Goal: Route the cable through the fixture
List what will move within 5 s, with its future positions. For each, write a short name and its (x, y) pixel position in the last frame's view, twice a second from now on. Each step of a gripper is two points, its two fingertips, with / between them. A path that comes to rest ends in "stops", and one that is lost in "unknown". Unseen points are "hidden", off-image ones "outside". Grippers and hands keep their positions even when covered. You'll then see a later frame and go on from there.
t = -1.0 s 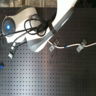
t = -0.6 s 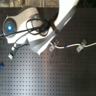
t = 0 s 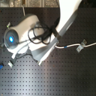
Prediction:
white cable with colored tape marks: (50, 42) (51, 42) (52, 42) (52, 42) (51, 42) (51, 42) (51, 42) (51, 42) (51, 42) (50, 43) (49, 43)
robot's right gripper: (29, 45)/(30, 45) (30, 39)/(31, 39) (34, 37)/(35, 37) (34, 39)/(35, 39) (30, 40)/(31, 40) (29, 40)/(30, 39) (31, 38)/(32, 38) (31, 37)/(31, 37) (29, 37)/(30, 37) (26, 37)/(27, 37) (22, 36)/(23, 36)

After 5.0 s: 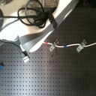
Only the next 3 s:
robot's right gripper: (22, 36)/(23, 36) (25, 35)/(26, 36) (33, 30)/(34, 30) (37, 32)/(38, 32) (32, 31)/(33, 31) (32, 31)/(32, 31) (28, 30)/(29, 29)

